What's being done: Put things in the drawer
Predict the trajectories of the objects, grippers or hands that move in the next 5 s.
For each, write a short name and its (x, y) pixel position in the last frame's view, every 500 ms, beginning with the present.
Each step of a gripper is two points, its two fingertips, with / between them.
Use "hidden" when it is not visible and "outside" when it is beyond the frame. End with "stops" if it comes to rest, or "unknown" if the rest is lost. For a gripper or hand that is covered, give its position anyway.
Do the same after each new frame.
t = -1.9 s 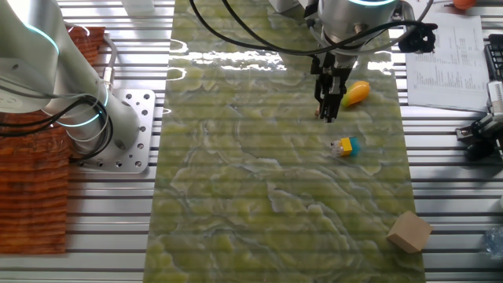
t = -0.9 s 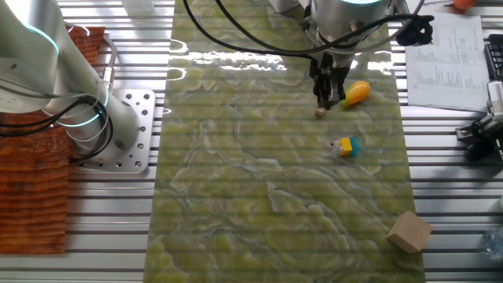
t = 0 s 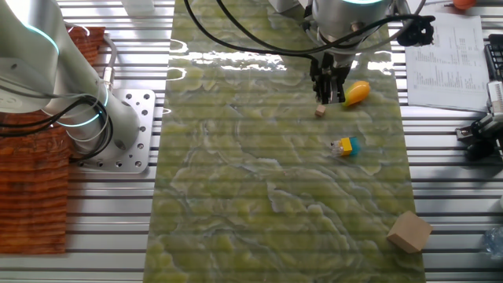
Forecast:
gripper: (320, 99)/(320, 99) (320, 99)/(320, 99) (320, 98)/(320, 98) (320, 98)/(320, 98) (320, 98)/(320, 98) (320, 98)/(320, 98) (320, 97)/(320, 97) (320, 97)/(320, 97) (322, 97)/(322, 97) (323, 97)/(323, 97) (334, 98)/(334, 98)

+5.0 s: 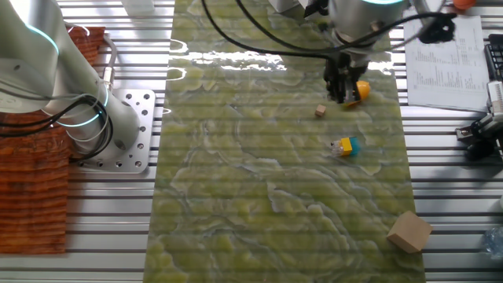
gripper: (334, 98)/(334, 98) (349, 101)/(349, 101) (360, 88)/(360, 88) (362, 79)/(362, 79) (369, 78)/(369, 78) (367, 81)/(367, 81) (362, 80)/(367, 86) (363, 80)/(368, 86) (361, 77)/(371, 89) (363, 76)/(373, 87) (364, 80)/(374, 91)

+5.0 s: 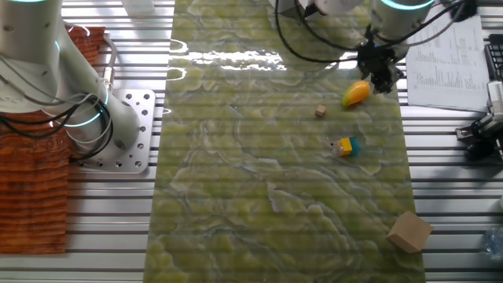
orange-yellow toy mango: (356, 94) (356, 94) (356, 94) (356, 94) (356, 94) (356, 94) (355, 93) (356, 93) (361, 84) (365, 68) (367, 44)
gripper: (364, 80)/(374, 91) (359, 80)/(373, 97) (353, 81)/(367, 98) (351, 84)/(365, 100) (351, 85)/(364, 101) (351, 85)/(364, 101) (352, 88)/(362, 99) (353, 88)/(363, 99) (358, 81)/(368, 93) (361, 62)/(372, 75) (364, 36)/(375, 50)

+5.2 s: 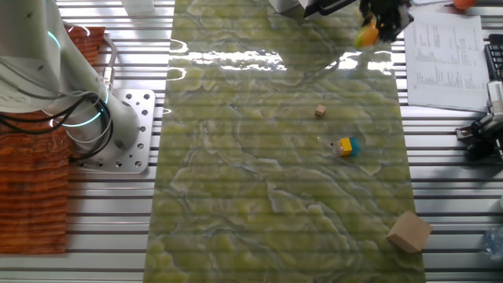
orange-yellow toy mango: (368, 34) (368, 31) (369, 28) (363, 22) (335, 0) hidden hidden hidden hidden hidden hidden
gripper: (365, 24)/(375, 38) (364, 23)/(374, 37) (363, 23)/(374, 37) (350, 6)/(362, 19) outside outside outside outside outside outside outside

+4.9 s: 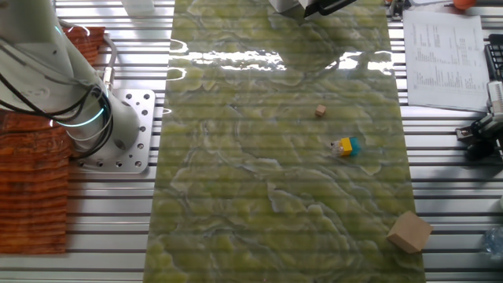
gripper: outside outside outside outside outside outside outside outside outside outside (365, 11)/(365, 11)

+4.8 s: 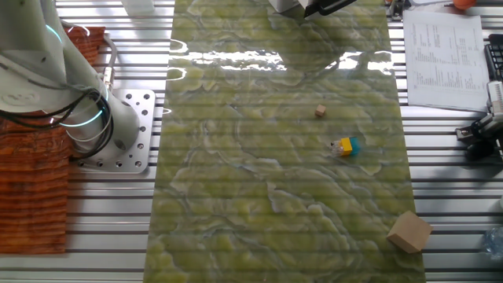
gripper: (357, 0)/(357, 0) (365, 18)/(365, 18) (359, 27)/(359, 27) (355, 29)/(355, 29) (349, 33)/(349, 33) (349, 32)/(349, 32) (351, 48)/(351, 48) (348, 54)/(348, 54) (347, 52)/(347, 52) (339, 35)/(339, 35) (336, 26)/(336, 26)

